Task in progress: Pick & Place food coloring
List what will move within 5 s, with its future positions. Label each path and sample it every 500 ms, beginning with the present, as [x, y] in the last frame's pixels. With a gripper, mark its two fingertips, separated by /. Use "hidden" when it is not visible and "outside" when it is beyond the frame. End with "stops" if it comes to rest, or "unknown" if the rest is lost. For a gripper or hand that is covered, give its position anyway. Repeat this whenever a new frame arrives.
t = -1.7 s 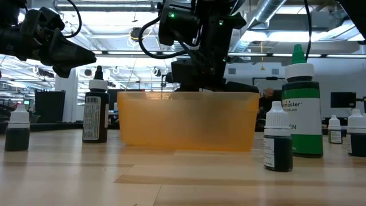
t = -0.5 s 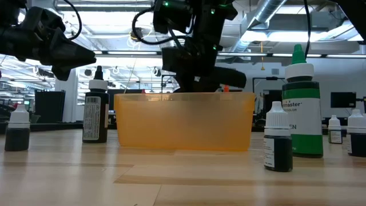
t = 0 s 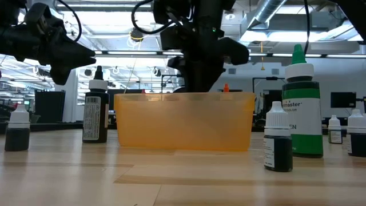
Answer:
red food coloring bottle: hidden [185, 102] [180, 84] [176, 58] [173, 32] [173, 20] [171, 18] [169, 15] [167, 14] [165, 14] [162, 14]
robot's left gripper: [95, 61]/[94, 56] [96, 59]/[95, 53] [97, 53]/[96, 47] [96, 26]/[94, 18] [122, 2]/outside outside [146, 4]/outside [154, 7]/outside [155, 5]/outside [154, 6]/outside [156, 10]/outside
robot's right gripper: [197, 103]/[192, 103] [193, 101]/[188, 102] [174, 76]/[171, 79] [173, 46]/[170, 53] [170, 19]/[166, 27] [173, 11]/[168, 19] [170, 9]/[165, 16] [169, 6]/[164, 14] [167, 4]/[162, 12] [165, 6]/[160, 13] [161, 2]/[156, 10]

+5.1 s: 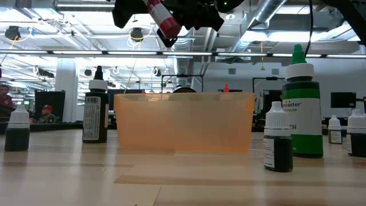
red food coloring bottle: [162, 14] [160, 14] [161, 14] [161, 15] [177, 48] [193, 81] [205, 108] [205, 110] stops
robot's left gripper: [158, 11]/outside [158, 8]/outside [158, 8]/outside [162, 7]/outside [188, 24]/[189, 19] [204, 71]/[206, 69] [209, 87]/[212, 87] [210, 96]/[213, 96] [213, 97]/[216, 97] stops
robot's right gripper: [161, 3]/[156, 11] [160, 3]/[155, 11] [163, 6]/[158, 15] [175, 14]/[168, 29] [202, 16]/[196, 28] [217, 20]/[212, 31] stops

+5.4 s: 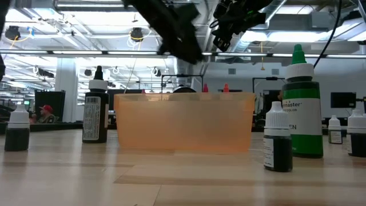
robot's left gripper: [197, 63]/[203, 60] [149, 68]/[154, 66] [147, 71]/[152, 71] [145, 70]/[150, 71] [143, 70]/[148, 72] [144, 72]/[147, 73] [143, 73]/[147, 74] [141, 78]/[147, 78] [141, 83]/[150, 82] [140, 96]/[150, 96] [135, 104]/[146, 105]
robot's right gripper: [218, 22]/[213, 33] [218, 21]/[212, 32] [220, 18]/[214, 29] [227, 6]/[222, 17] [238, 4]/[236, 14] [260, 22]/[260, 32] [271, 46]/[273, 54] [275, 60]/[279, 67] stops

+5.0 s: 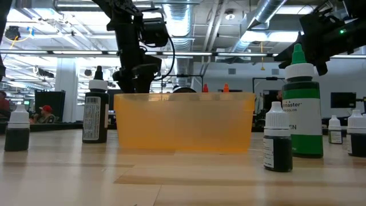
pink food coloring bottle: hidden hidden hidden hidden hidden hidden [176, 61] [181, 97] hidden hidden hidden
robot's left gripper: [135, 104]/[146, 105] [137, 103]/[149, 104] [137, 115]/[148, 117] [140, 115]/[147, 116] [140, 112]/[144, 113] [155, 81]/[157, 80] [177, 65]/[180, 62] [183, 97]/[188, 96] [183, 111]/[188, 111] stops

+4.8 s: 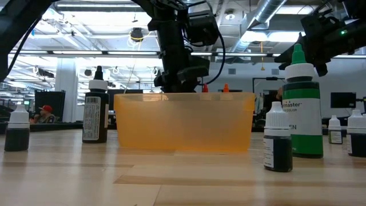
robot's left gripper: [182, 113]/[188, 114] [180, 106]/[188, 107] [178, 69]/[186, 68] [160, 52]/[167, 50] [151, 60]/[157, 62] [112, 54]/[121, 50] [84, 43]/[93, 33] [111, 37]/[123, 23] [111, 40]/[126, 25] [99, 66]/[115, 55] [91, 75]/[108, 68]

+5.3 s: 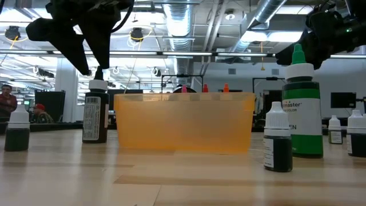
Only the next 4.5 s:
black food coloring bottle: [96, 108] [96, 108] [96, 108] [96, 108] [96, 108] [96, 108] [97, 108] [97, 108] [91, 85] [120, 30]
robot's left gripper: [89, 75]/[106, 69] [88, 75]/[109, 69] [92, 75]/[116, 66] [91, 86]/[117, 79] [87, 101]/[114, 98] [88, 102]/[113, 100] [94, 101]/[109, 100] [96, 101]/[108, 100] [91, 87]/[102, 87] [121, 25]/[128, 19]

